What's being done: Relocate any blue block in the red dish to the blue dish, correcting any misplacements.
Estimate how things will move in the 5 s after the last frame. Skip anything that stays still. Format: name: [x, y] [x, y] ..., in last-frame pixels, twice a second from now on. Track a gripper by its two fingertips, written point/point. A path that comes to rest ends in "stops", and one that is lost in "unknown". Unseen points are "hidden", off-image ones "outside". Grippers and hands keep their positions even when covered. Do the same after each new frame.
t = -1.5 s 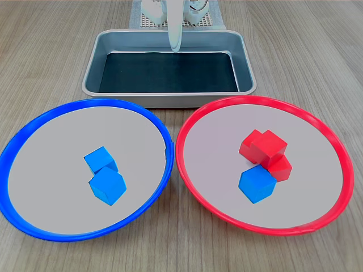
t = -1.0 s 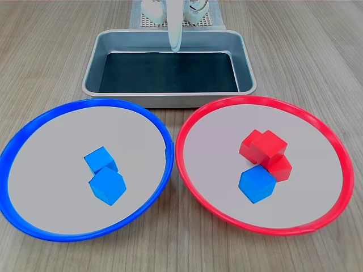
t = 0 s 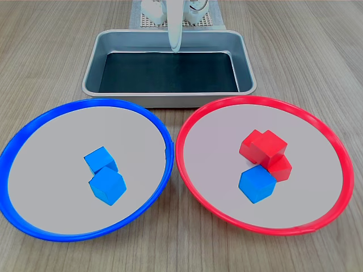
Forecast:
blue block: [257, 184] [257, 184] [257, 184] [257, 184] [257, 184] [257, 184] [257, 184] [257, 184] [257, 184] [253, 175] [249, 167]
white gripper: [176, 52]/[174, 48] [176, 52]/[174, 47] [175, 51]/[175, 46] [175, 33]/[178, 27] [197, 55]/[209, 53] [223, 105]/[244, 113] [242, 156]/[269, 176] [237, 165]/[265, 190] [239, 177]/[266, 205] [240, 169]/[259, 195] [242, 161]/[253, 186]

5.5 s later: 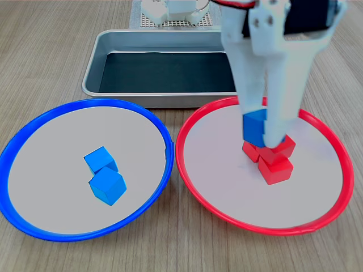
blue block: [261, 128] [109, 78] [90, 103] [71, 128] [61, 157] [70, 187] [88, 199] stops
white gripper: [254, 125]/[272, 147] [112, 82]/[103, 92] [93, 105]/[80, 118] [74, 128]/[58, 144] [65, 147]/[46, 164] [73, 148]/[58, 160] [108, 100]/[104, 102] [167, 52]/[166, 47] [173, 51]/[172, 47] stops

